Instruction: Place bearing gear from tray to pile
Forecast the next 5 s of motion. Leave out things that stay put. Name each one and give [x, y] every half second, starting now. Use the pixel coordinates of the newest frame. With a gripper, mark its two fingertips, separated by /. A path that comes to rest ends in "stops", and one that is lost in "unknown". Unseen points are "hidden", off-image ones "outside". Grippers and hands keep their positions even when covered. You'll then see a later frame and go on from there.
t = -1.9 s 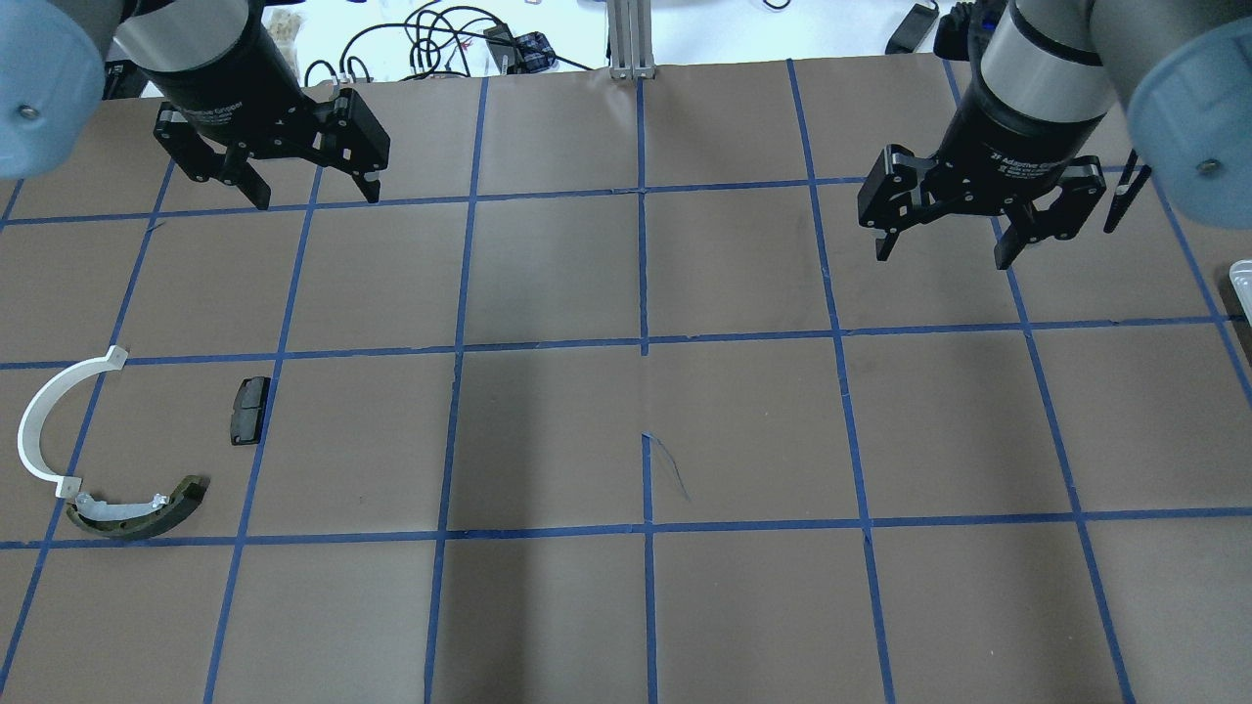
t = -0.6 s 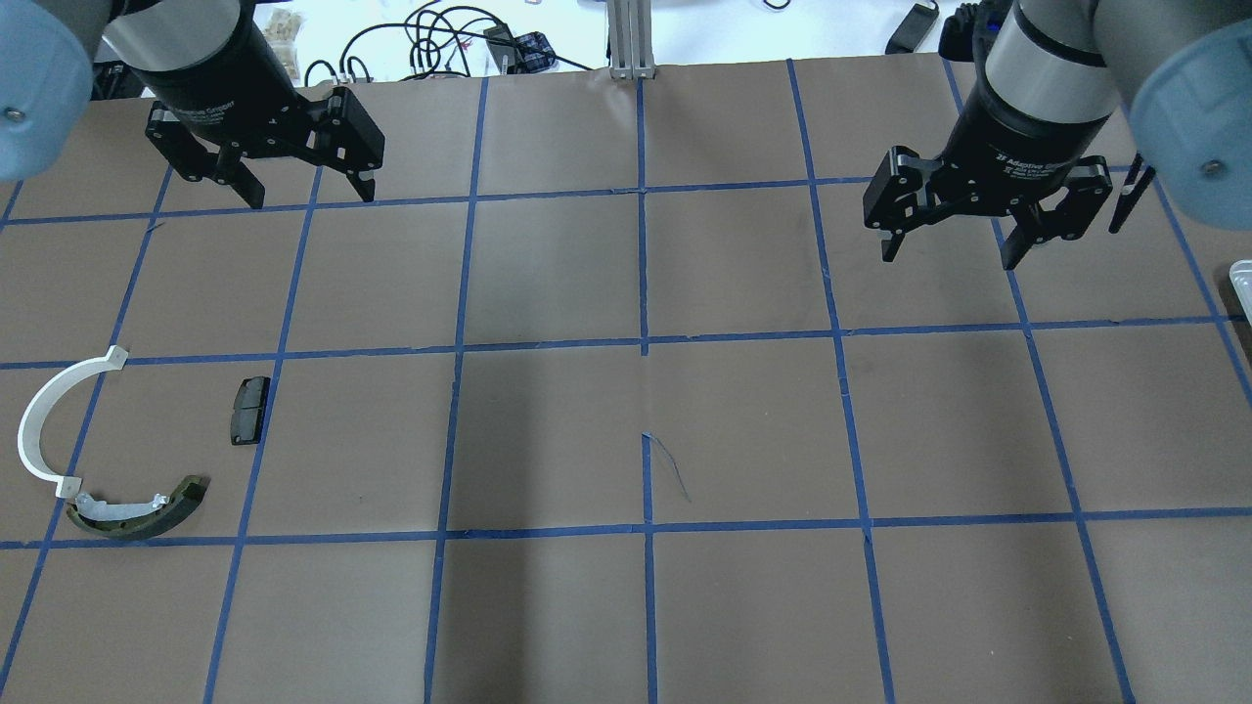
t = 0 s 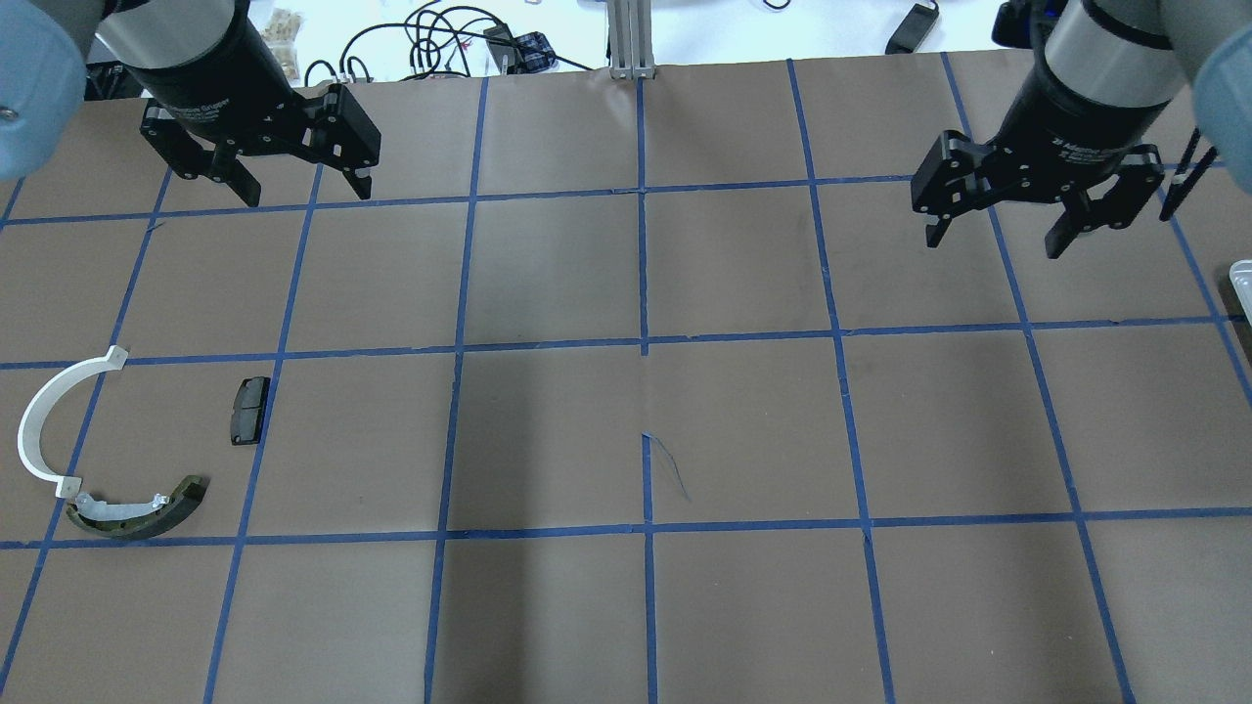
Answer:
robot's right gripper: [932, 240]/[1044, 250] [1060, 217]/[1178, 233] outside outside outside outside outside outside outside outside outside

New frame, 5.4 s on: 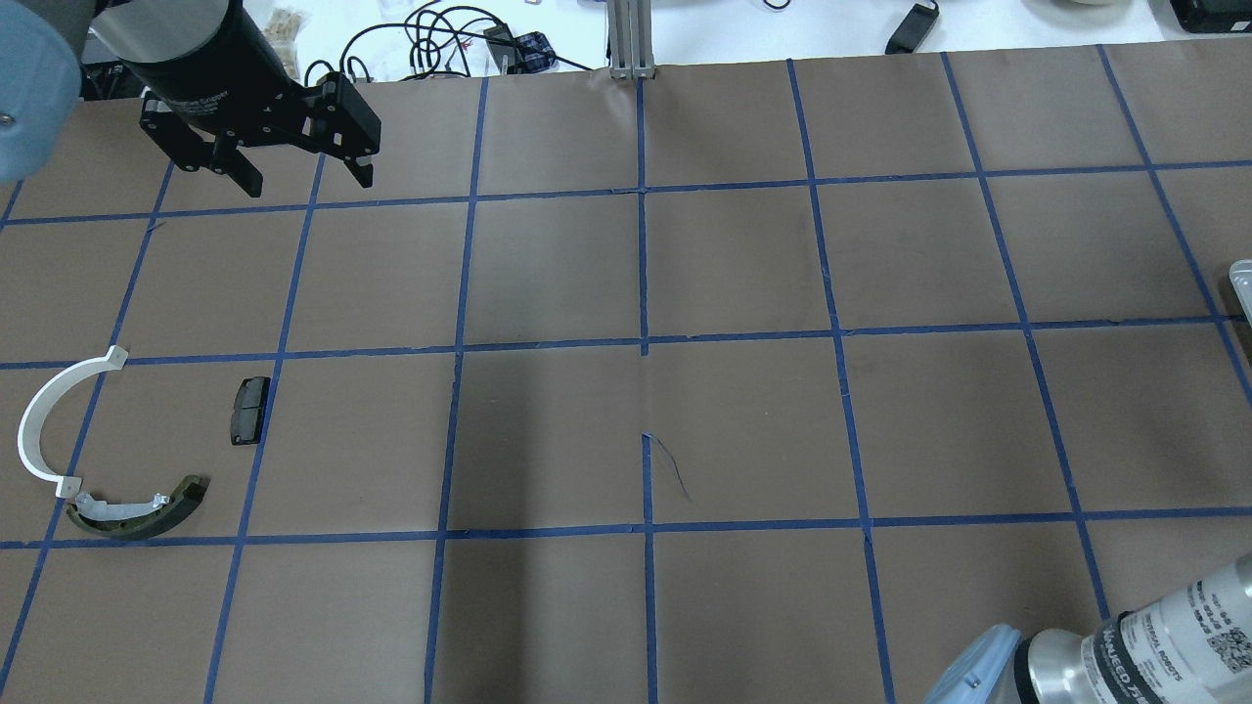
small black bearing gear: hidden hidden [900, 235] [798, 261] [683, 314] [645, 349] [634, 370] [624, 389] stops
robot's left gripper: [264, 188]/[365, 178] [265, 188]/[366, 179] [267, 188]/[367, 179] [266, 187]/[367, 178] [266, 186]/[366, 177] [266, 184]/[367, 175] [270, 180]/[370, 170] [300, 191]/[396, 181] [397, 214]/[486, 205] [527, 314]/[606, 305] [573, 396]/[642, 391]
robot's right gripper: outside [1244, 226]/outside [1003, 217]/[1022, 216] [786, 251]/[804, 251] [668, 310]/[686, 309] [643, 365]/[660, 364] [625, 389]/[642, 387] [624, 374]/[654, 371] [714, 294]/[789, 292] [946, 261]/[1029, 270] [1164, 305]/[1250, 312]

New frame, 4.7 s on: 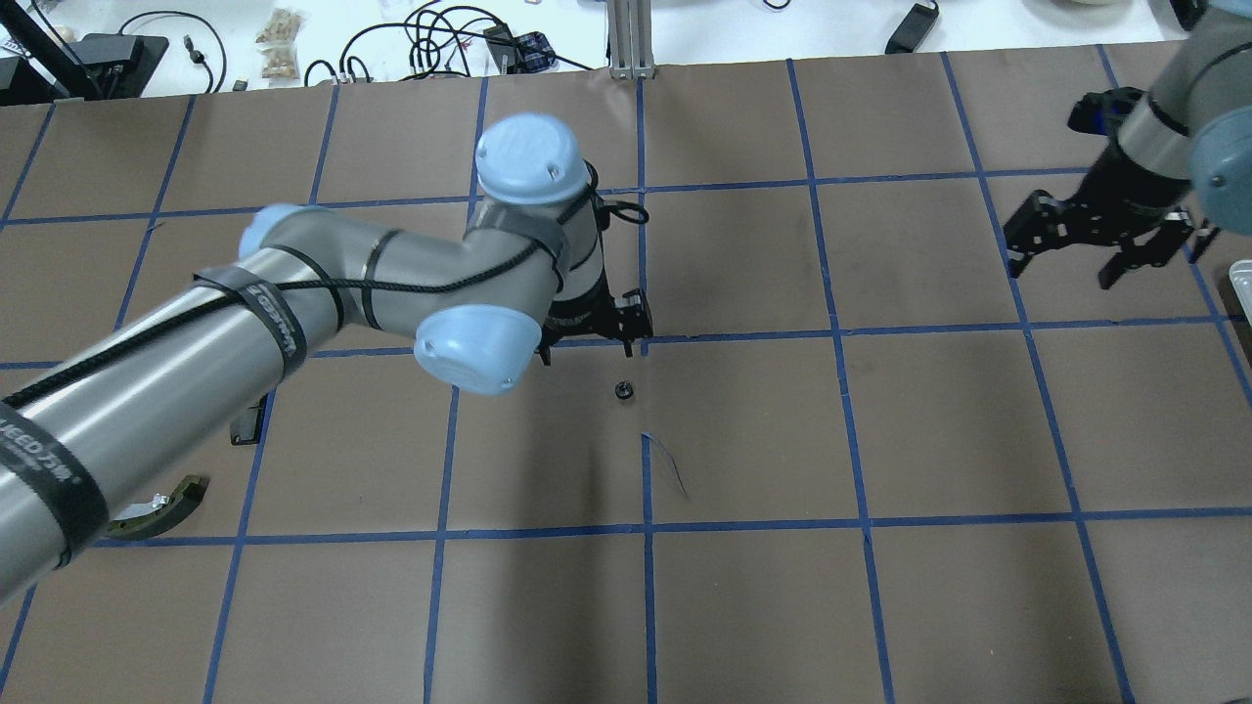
small black bearing gear: [624, 389] [624, 389] [624, 389] [624, 389] [548, 349] [470, 307] [365, 300] [243, 351] [200, 405] [205, 417] [205, 417]
robot's left gripper: [551, 358]/[625, 350] [578, 401]/[646, 396] [585, 393]/[650, 389] [600, 390]/[638, 387] [605, 371]/[627, 369] [520, 294]/[545, 294] [324, 308]/[348, 310] [187, 366]/[209, 367] [186, 401]/[207, 402] [165, 392]/[215, 396] [153, 356]/[226, 364]
robot's right gripper: [1026, 272]/[1111, 282] [1236, 327]/outside outside outside outside outside outside outside outside outside [1224, 303]/[1244, 301]

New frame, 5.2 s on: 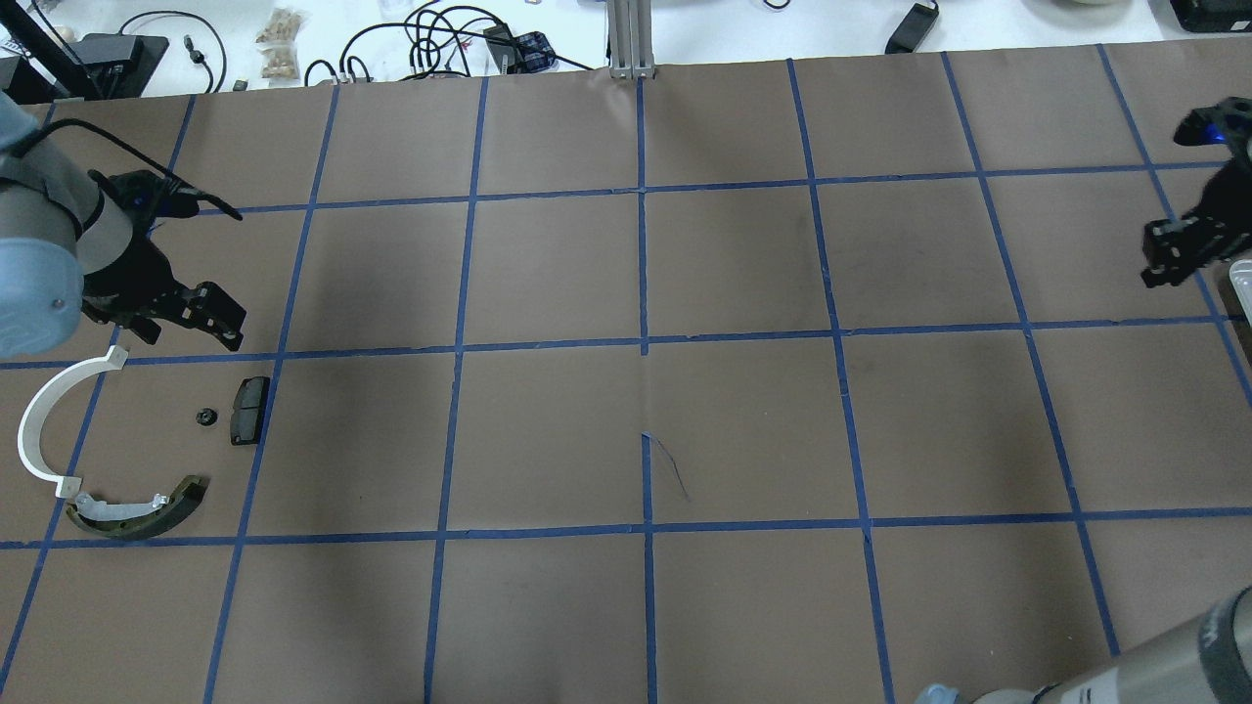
small black bearing gear: [1154, 278] [915, 259] [755, 293] [672, 338] [634, 379] [632, 401] stops
robot's left gripper: [160, 329]/[239, 334] [243, 256]/[339, 249] [340, 236]/[439, 229] [348, 235]/[447, 229] [349, 236]/[447, 230] [353, 238]/[450, 232] [382, 247]/[476, 238] [507, 283]/[590, 274] [596, 359]/[667, 354] [603, 398]/[671, 395] [611, 404]/[647, 403]
robot's right gripper: [1133, 272]/[1154, 270] [911, 255]/[930, 255] [736, 298]/[756, 299] [654, 338]/[673, 339] [630, 386]/[648, 386] [626, 396]/[653, 396] [639, 345]/[710, 342] [826, 260]/[907, 261] [947, 208]/[1052, 211] [942, 199]/[1052, 206] [902, 216]/[1012, 219]

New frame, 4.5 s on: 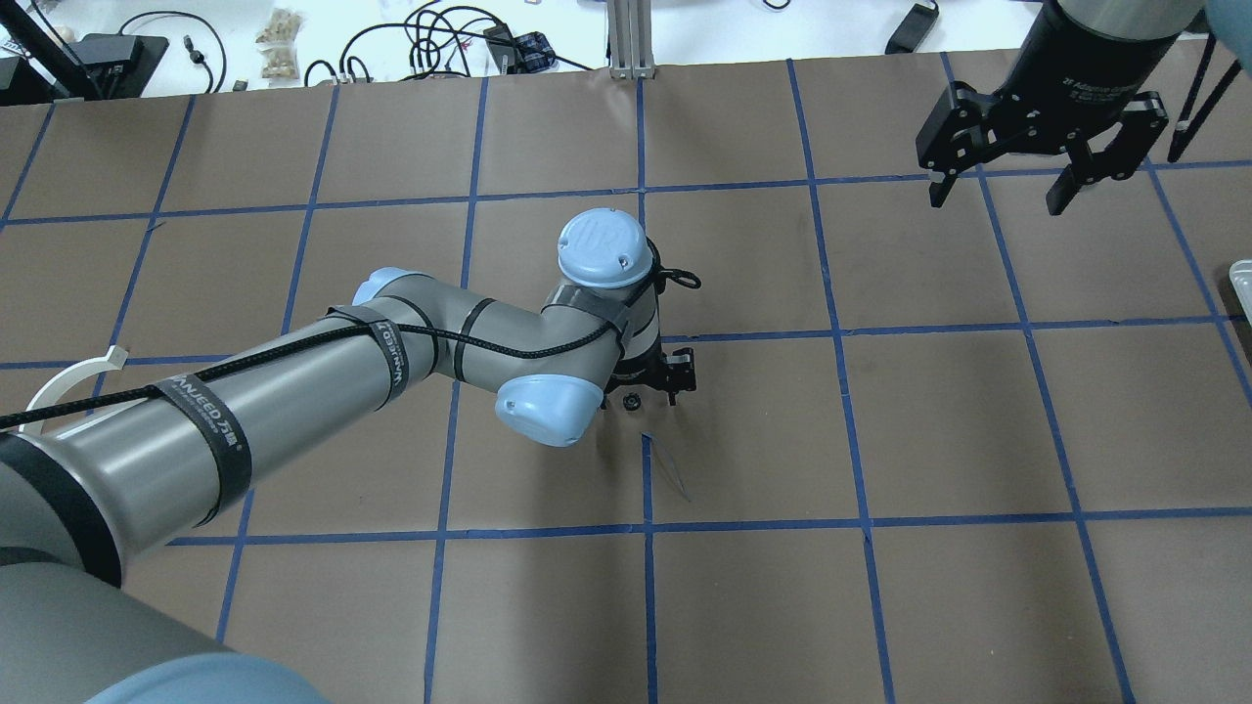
small black bearing gear: [632, 401] [632, 401] [623, 370] [531, 326] [341, 309] [171, 365] [144, 414] [157, 418] stops
robot's left gripper: [603, 399]/[670, 395] [614, 405]/[644, 404] [614, 378]/[633, 378] [499, 313]/[519, 312] [290, 302]/[310, 302] [141, 371]/[158, 372] [128, 417]/[144, 417] [146, 421]/[161, 421] [134, 371]/[181, 372] [179, 313]/[254, 306] [246, 252]/[343, 239]
robot's right gripper: [939, 200]/[1049, 207] [901, 218]/[1010, 221] [903, 223]/[1013, 224] [906, 223]/[1018, 226] [901, 231]/[1013, 234] stops

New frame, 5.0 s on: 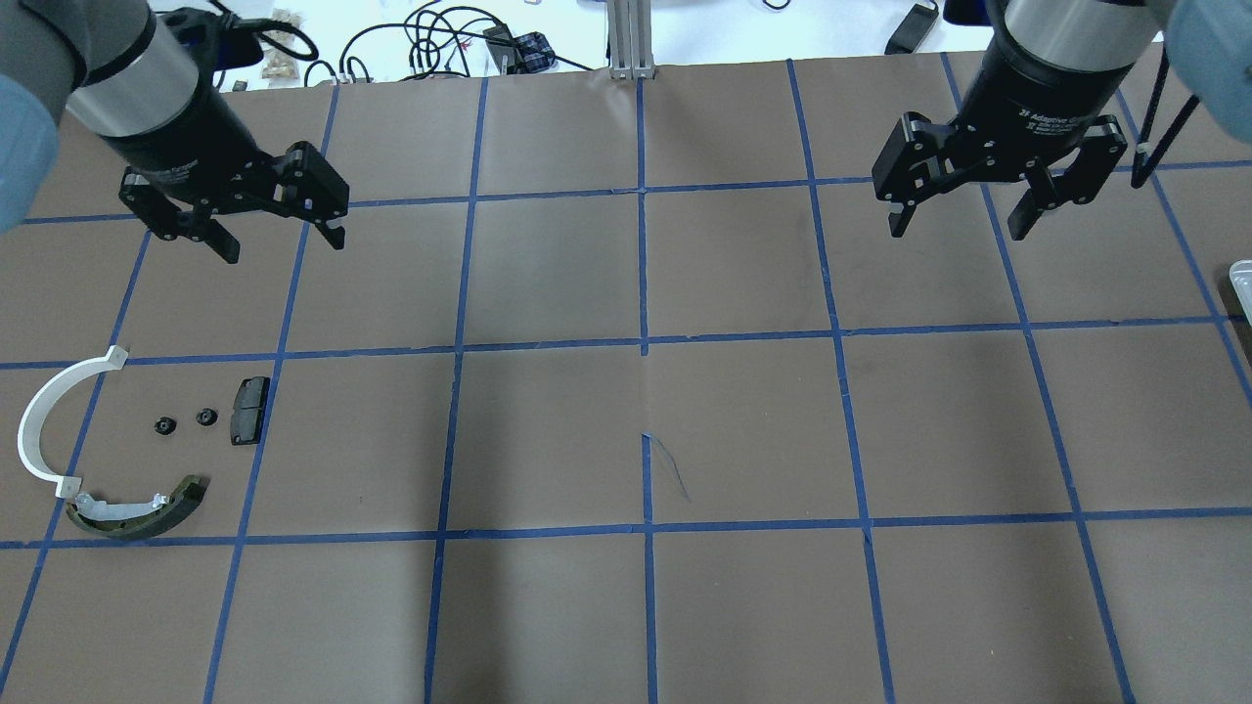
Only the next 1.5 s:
robot's left gripper: [240, 256]/[336, 243] [281, 213]/[380, 206] [281, 197]/[380, 191] [280, 198]/[380, 192]

